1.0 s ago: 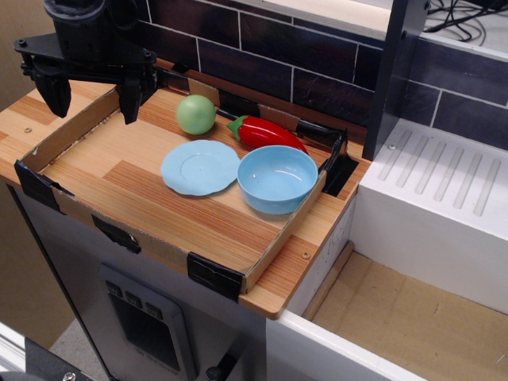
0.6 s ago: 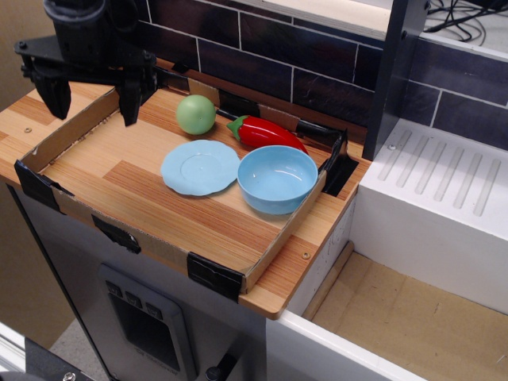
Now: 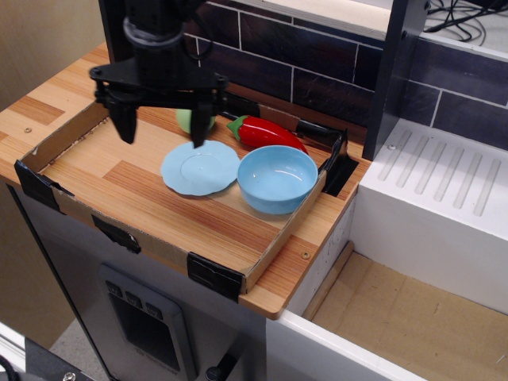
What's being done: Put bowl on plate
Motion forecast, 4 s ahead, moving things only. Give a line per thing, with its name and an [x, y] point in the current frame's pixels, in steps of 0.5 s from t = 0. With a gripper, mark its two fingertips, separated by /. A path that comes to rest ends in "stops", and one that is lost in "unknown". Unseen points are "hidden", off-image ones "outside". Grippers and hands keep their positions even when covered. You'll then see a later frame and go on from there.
light blue bowl: [278, 179] [278, 179] [278, 179] [279, 180] [280, 171] [250, 155] [202, 143] [198, 149] [195, 153]
black robot gripper: [129, 143]/[197, 147] [183, 160]/[246, 168] [201, 167]/[260, 177] [228, 179]/[254, 184] [234, 173]/[247, 174] [203, 161]/[216, 160] [158, 150]/[171, 149] [152, 155]/[169, 155] [147, 158]/[170, 158]

